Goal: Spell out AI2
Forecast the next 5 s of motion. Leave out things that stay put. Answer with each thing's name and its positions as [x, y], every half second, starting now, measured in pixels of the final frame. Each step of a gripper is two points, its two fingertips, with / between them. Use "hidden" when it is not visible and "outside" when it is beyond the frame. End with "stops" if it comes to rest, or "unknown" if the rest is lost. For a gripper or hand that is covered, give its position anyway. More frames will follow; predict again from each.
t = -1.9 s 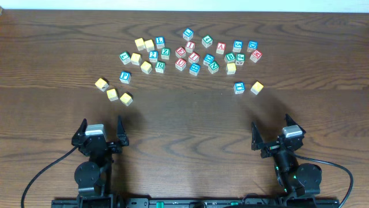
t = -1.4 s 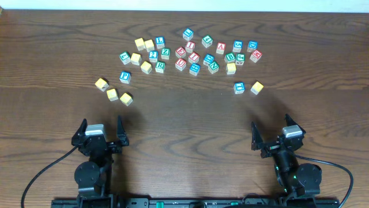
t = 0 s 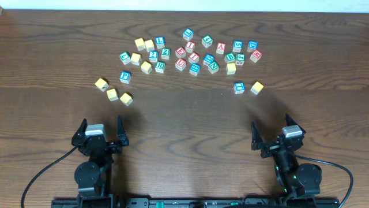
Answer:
robot's left gripper: [88, 120]/[119, 117] [85, 119]/[116, 114] [76, 101]/[109, 97] [93, 58]/[123, 56] [103, 62]/[130, 58] [105, 67]/[132, 63] stops
robot's right gripper: [253, 122]/[283, 115] [253, 122]/[283, 115] [253, 122]/[283, 115] [253, 122]/[283, 115] [252, 123]/[281, 115] [257, 96]/[289, 89] [247, 52]/[277, 45] [234, 29]/[261, 20] [223, 27]/[247, 17] [219, 21]/[239, 20] [219, 38]/[233, 40]

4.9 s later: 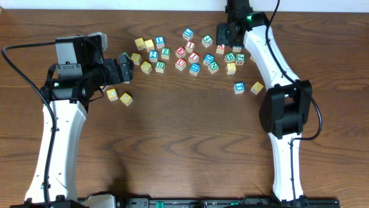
red letter A block: [221, 48] [221, 48] hidden hidden hidden hidden [186, 83] [169, 94] hidden hidden hidden
robot's left gripper: [105, 67]/[132, 63] [105, 67]/[132, 63] [105, 67]/[132, 63] [105, 67]/[132, 63] [105, 67]/[132, 63] [105, 67]/[132, 63] [83, 73]/[109, 65] [82, 74]/[109, 66] stops
robot's right gripper: [219, 38]/[232, 39] [217, 38]/[230, 40] [217, 43]/[228, 44] [217, 45]/[225, 46] [219, 45]/[224, 45] [226, 25]/[232, 26] [190, 71]/[195, 70] [163, 95]/[168, 94] [162, 95]/[168, 94] [162, 98]/[170, 98] [162, 98]/[169, 98]

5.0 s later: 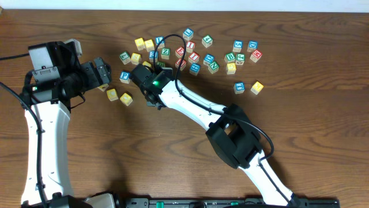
red letter I block: [194, 58] [194, 58] [194, 58] [194, 58] [194, 58] hidden hidden hidden hidden [192, 109] [202, 126]
robot's right gripper: [162, 98]/[169, 98] [161, 98]/[170, 99] [160, 89]/[176, 87] [178, 33]/[195, 33] [185, 45]/[199, 46] [188, 54]/[200, 57] [192, 56]/[200, 58] [193, 57]/[199, 58] [193, 42]/[200, 42] [182, 75]/[190, 74] [176, 92]/[183, 91]

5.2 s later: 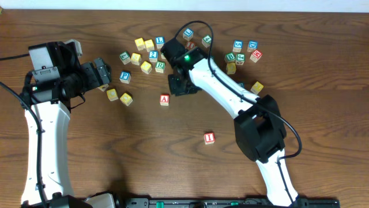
red letter I block: [209, 138] [209, 138] [209, 138] [209, 138] [209, 138] [206, 133] hidden hidden hidden hidden [182, 98]
robot's right gripper: [179, 92]/[186, 91] [195, 81]/[209, 79] [198, 118]/[215, 114] [201, 139]/[216, 136] [203, 139]/[215, 137] [206, 139]/[212, 138] [185, 104]/[190, 104] [180, 99]/[186, 99] [174, 96]/[180, 95] [175, 99]/[181, 99] [177, 98]/[183, 98]

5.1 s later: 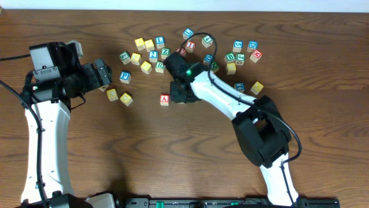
red letter I block: [182, 98] [189, 97] stops
robot's left gripper: [84, 78]/[110, 69] [84, 78]/[110, 69] [84, 78]/[110, 69] [83, 76]/[110, 68] [82, 73]/[109, 65] [84, 67]/[112, 59] [119, 36]/[144, 34] [136, 36]/[152, 36] [144, 46]/[158, 46] [148, 49]/[161, 50] [146, 50]/[158, 50]
robot's right gripper: [181, 97]/[187, 97] [186, 95]/[192, 96] [182, 94]/[194, 94] [178, 83]/[194, 82] [160, 56]/[179, 53] [166, 44]/[192, 38] [224, 37]/[255, 37] [231, 44]/[262, 44] [232, 46]/[263, 47] [231, 52]/[262, 52] [231, 56]/[261, 57]

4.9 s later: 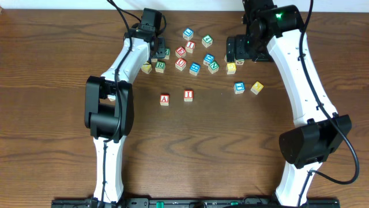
blue number 2 block: [153, 56] hidden hidden hidden hidden hidden [197, 90] hidden hidden hidden hidden
robot's left gripper: [146, 50]/[159, 50] [147, 55]/[159, 55] [150, 53]/[157, 53] [150, 52]/[156, 52] [150, 33]/[158, 33] [172, 65]/[179, 66] [189, 82]/[197, 84] [199, 87]/[206, 88] [199, 92]/[206, 93] stops
robot's right gripper: [231, 57]/[261, 57] [231, 56]/[261, 56] [230, 55]/[261, 56] [230, 55]/[261, 55] [232, 53]/[263, 53] [247, 46]/[278, 50] [262, 45]/[292, 52] [261, 48]/[291, 54] stops

